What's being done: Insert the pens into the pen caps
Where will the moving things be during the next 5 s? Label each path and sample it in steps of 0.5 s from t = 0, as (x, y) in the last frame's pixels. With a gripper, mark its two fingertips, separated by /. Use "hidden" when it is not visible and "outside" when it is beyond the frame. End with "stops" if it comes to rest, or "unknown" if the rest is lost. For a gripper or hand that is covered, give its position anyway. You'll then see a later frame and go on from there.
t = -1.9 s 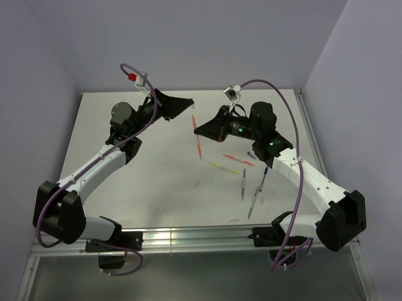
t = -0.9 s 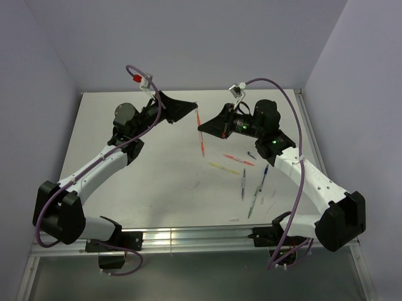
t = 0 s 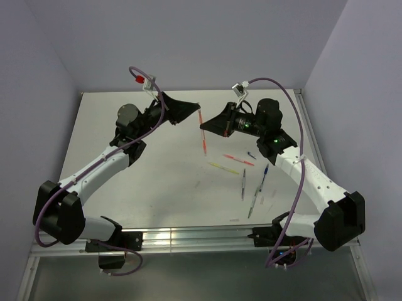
orange highlighter pen: (203, 132) (205, 131) (207, 132) (208, 133) (209, 135) (210, 137) (211, 138) (212, 138) (213, 138) (213, 136) (215, 125)
translucent pen cap: (199, 107) (202, 108) (203, 109) (203, 111) (204, 113) (205, 115) (206, 116) (207, 116) (208, 117) (210, 115) (215, 104)
robot's left gripper: (199, 106)/(199, 106) (202, 107)/(202, 107) (204, 108)/(204, 108) (203, 112)/(203, 112) (204, 114)/(204, 114) (205, 115)/(206, 115) (206, 116)/(206, 116) (208, 117)/(208, 117) (208, 118)/(209, 118) (209, 116)/(210, 116) (213, 132)/(217, 134)
robot's right gripper: (202, 124)/(202, 124) (204, 122)/(204, 122) (206, 123)/(206, 123) (207, 125)/(207, 125) (208, 127)/(208, 127) (209, 128)/(209, 128) (210, 129)/(210, 129) (212, 129)/(212, 129) (212, 130)/(212, 130) (212, 129)/(212, 129) (216, 116)/(216, 116)

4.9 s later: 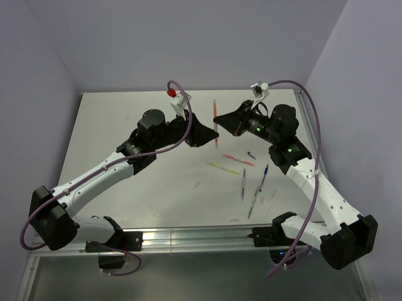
orange highlighter pen: (215, 125) (214, 125) (207, 132) (206, 133) (206, 133) (206, 134) (205, 135) (203, 137) (202, 138) (204, 138) (206, 135)
translucent pen cap: (215, 103) (212, 105) (204, 112) (203, 113) (203, 114) (203, 114) (202, 116) (200, 118) (199, 120) (199, 120) (202, 116)
robot's left gripper: (213, 131)/(218, 133) (200, 120)/(208, 124) (192, 96)/(203, 101) (199, 102)/(208, 107) (202, 105)/(209, 110) (205, 108)/(209, 112) (208, 113)/(208, 113) (205, 116)/(206, 117) (204, 118)/(204, 118) (205, 119)/(205, 119) (207, 114)/(208, 115)
robot's right gripper: (216, 117)/(216, 117) (215, 117)/(215, 117) (205, 126)/(205, 126) (204, 125)/(204, 125) (205, 125)/(205, 125) (205, 125)/(205, 125) (204, 126)/(204, 126) (202, 128)/(202, 128) (202, 128)/(202, 128) (202, 129)/(202, 129) (205, 124)/(205, 124)

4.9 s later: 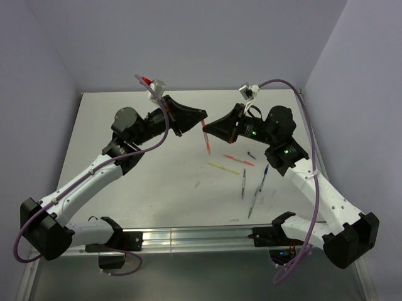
orange highlighter pen: (205, 135) (208, 132) (209, 134) (208, 131) (206, 132) (200, 130) (201, 128) (202, 126) (200, 132) (198, 135) (196, 137)
translucent pen cap: (202, 117) (205, 114) (207, 116) (206, 113) hidden (196, 112) (197, 109) (198, 108) (196, 113) (192, 116) (190, 119)
robot's left gripper: (207, 114)/(207, 115) (210, 112)/(211, 112) (211, 114)/(211, 114) (209, 108)/(209, 108) (207, 111)/(207, 111) (200, 110)/(201, 110) (201, 105)/(201, 105) (202, 102)/(202, 102) (199, 109)/(199, 110) (195, 114)/(195, 114) (195, 116)/(195, 117)
robot's right gripper: (205, 125)/(205, 125) (207, 122)/(207, 122) (209, 123)/(209, 123) (207, 119)/(207, 119) (205, 112)/(207, 111) (203, 109)/(208, 107) (199, 122)/(207, 118) (197, 125)/(204, 121) (196, 128)/(196, 128) (193, 131)/(193, 131) (191, 133)/(192, 133)

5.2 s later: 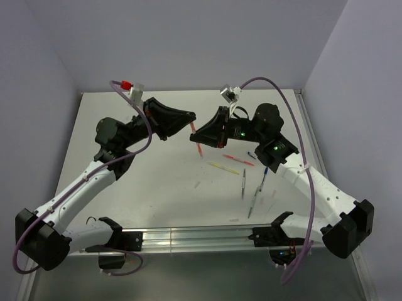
orange highlighter pen: (195, 137) (197, 134) (199, 133) (201, 132) (198, 129) (174, 121) (152, 135) (149, 136) (145, 137) (141, 137) (139, 137)
translucent pen cap: (190, 119) (190, 116) hidden hidden hidden (172, 107) (152, 123) (148, 124) (145, 126) (141, 127) (139, 127)
robot's left gripper: (195, 117)/(196, 117) (194, 114)/(195, 114) (195, 106)/(195, 106) (199, 105)/(199, 105) (195, 109)/(196, 109) (173, 103)/(173, 103) (152, 123)/(152, 123) (149, 123)/(152, 123) (142, 105)/(156, 102) (117, 83)/(130, 76) (134, 113)/(142, 108)
robot's right gripper: (191, 134)/(191, 133) (192, 130)/(192, 130) (192, 123)/(193, 123) (198, 122)/(199, 121) (198, 113)/(206, 110) (209, 117)/(218, 115) (212, 117)/(220, 116) (212, 117)/(220, 116) (217, 115)/(225, 115) (224, 114)/(224, 114) (226, 114)/(228, 114)

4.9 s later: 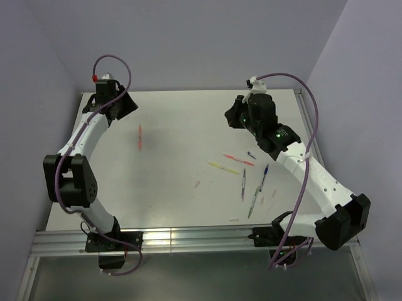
robot's left gripper: (128, 112)/(137, 106) (143, 125)/(152, 121) (119, 131)/(123, 126) (120, 134)/(124, 129) (134, 137)/(138, 132) (138, 136)/(144, 130) (136, 134)/(142, 128) (136, 134)/(142, 128) (136, 134)/(142, 128) (136, 134)/(142, 128) (154, 142)/(160, 138)
robot's right gripper: (227, 113)/(227, 113) (226, 135)/(230, 136) (227, 140)/(231, 140) (229, 147)/(233, 148) (229, 158)/(233, 161) (223, 165)/(226, 170) (224, 164)/(227, 171) (225, 166)/(227, 173) (225, 167)/(227, 173) (225, 170)/(225, 171) (224, 165)/(225, 165)

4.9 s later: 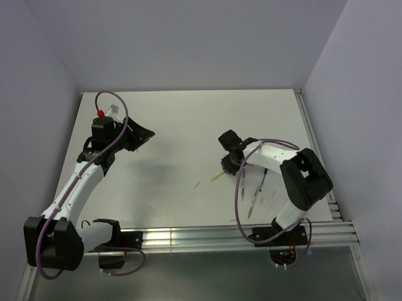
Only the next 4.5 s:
yellow highlighter pen: (224, 172) (209, 148) (192, 144) (178, 147) (174, 148) (171, 148) (163, 146) (160, 151) (165, 156) (172, 159)
robot's left gripper: (147, 139)/(153, 133) (164, 149)/(170, 148) (174, 152)/(178, 153) (178, 154)/(181, 156) (179, 154)/(179, 155) (178, 151)/(178, 152) (170, 151)/(171, 151) (163, 160)/(163, 159) (177, 162)/(177, 162) (178, 164)/(179, 163)
robot's right gripper: (226, 170)/(226, 170) (209, 147)/(209, 147) (191, 143)/(192, 143) (175, 146)/(176, 146) (172, 147)/(172, 147) (173, 142)/(177, 143) (190, 144)/(200, 143) (205, 182)/(205, 182) (198, 192)/(198, 192) (194, 190)/(194, 190)

